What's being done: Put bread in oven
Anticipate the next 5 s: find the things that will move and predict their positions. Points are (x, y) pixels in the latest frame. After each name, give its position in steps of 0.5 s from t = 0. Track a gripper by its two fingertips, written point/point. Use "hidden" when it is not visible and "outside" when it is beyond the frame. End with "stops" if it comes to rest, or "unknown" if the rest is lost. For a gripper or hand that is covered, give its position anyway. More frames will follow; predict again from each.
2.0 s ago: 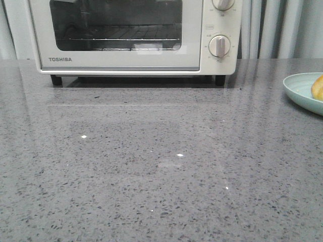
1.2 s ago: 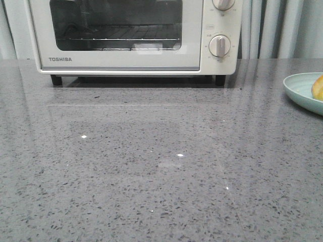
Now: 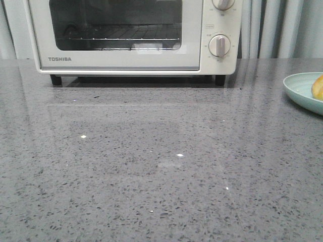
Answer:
toaster oven door with glass window: (116, 30) (116, 30) (116, 30) (116, 30) (116, 30) (116, 30) (116, 31) (114, 33) (111, 73) (110, 88) (110, 88)

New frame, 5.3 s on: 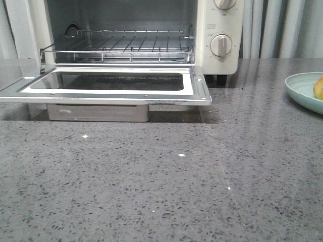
golden croissant bread: (319, 88) (319, 88) (320, 88) (316, 44) (272, 15) (205, 14) (138, 13) (126, 18) (129, 24) (132, 31) (133, 33)

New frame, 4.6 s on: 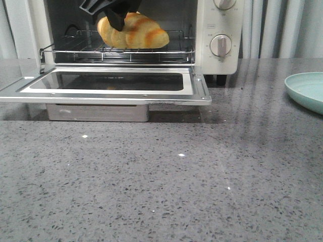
black robot gripper: (120, 31)/(130, 24) (117, 32)/(130, 24) (112, 29)/(129, 19) (98, 14)/(121, 0) outside outside outside outside outside outside outside

